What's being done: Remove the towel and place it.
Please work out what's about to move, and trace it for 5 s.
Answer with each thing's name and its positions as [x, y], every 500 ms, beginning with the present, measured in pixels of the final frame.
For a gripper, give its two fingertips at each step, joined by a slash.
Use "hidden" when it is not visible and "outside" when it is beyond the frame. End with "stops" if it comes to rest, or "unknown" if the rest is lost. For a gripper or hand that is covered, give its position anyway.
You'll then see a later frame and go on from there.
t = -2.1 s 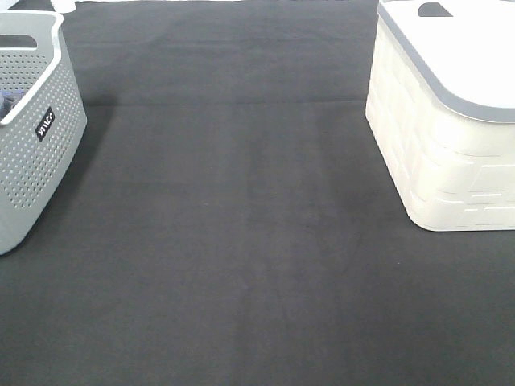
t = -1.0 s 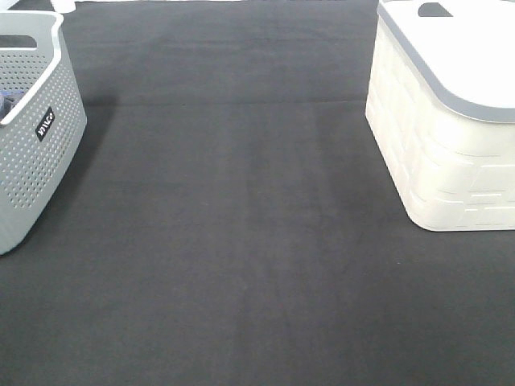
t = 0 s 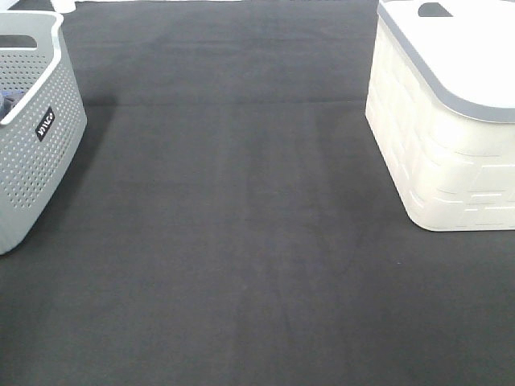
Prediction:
grey-purple towel: [4, 105] [4, 105] [4, 105] [4, 105] [4, 105] [4, 105] [4, 105] [4, 105] [4, 105] [4, 105] [10, 75]

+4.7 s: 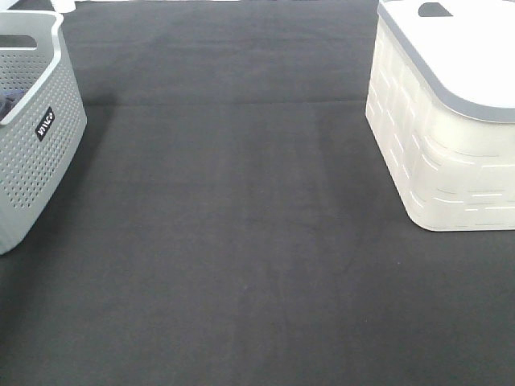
grey-purple towel: [3, 103] [16, 51] [48, 23] [152, 35] [218, 63] [201, 85] [195, 108] [186, 113] [176, 107] stops
right gripper: outside outside outside outside outside outside [358, 185]/[405, 138] [316, 176]/[355, 129] [268, 162]/[298, 117] [248, 162]/[273, 126] [230, 169]/[249, 142]

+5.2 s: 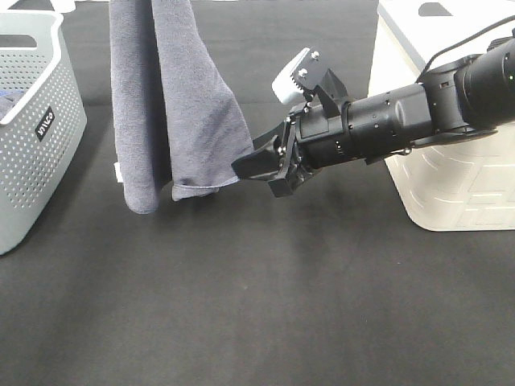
grey-purple towel: [171, 105] [180, 109] [202, 105] [205, 105] [211, 88] [219, 68] [227, 48] [227, 83] [229, 137] [236, 166] [237, 184]
left gripper: outside outside outside outside outside outside outside outside [108, 121]/[108, 126] [105, 190]/[105, 197] [109, 230]/[109, 237]
right gripper: [233, 168]/[240, 158] [245, 173]/[250, 166] [297, 156]/[300, 151] [347, 97]/[351, 92] outside outside outside outside [357, 155]/[357, 150] [363, 210]/[363, 205] [363, 239]/[363, 233]

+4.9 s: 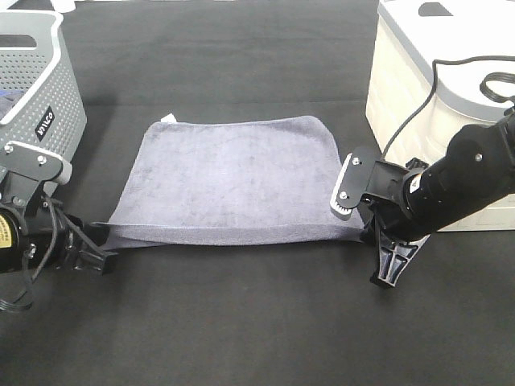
left gripper: [109, 230]/[109, 236] [110, 233]/[109, 239] [123, 235]/[120, 246] [134, 141]/[132, 151] [124, 1]/[122, 6] outside outside outside outside outside outside
right gripper: [362, 238]/[362, 232] [366, 242]/[365, 235] [373, 235]/[363, 211] [373, 179]/[378, 159] [358, 71]/[352, 58] outside outside outside outside outside outside

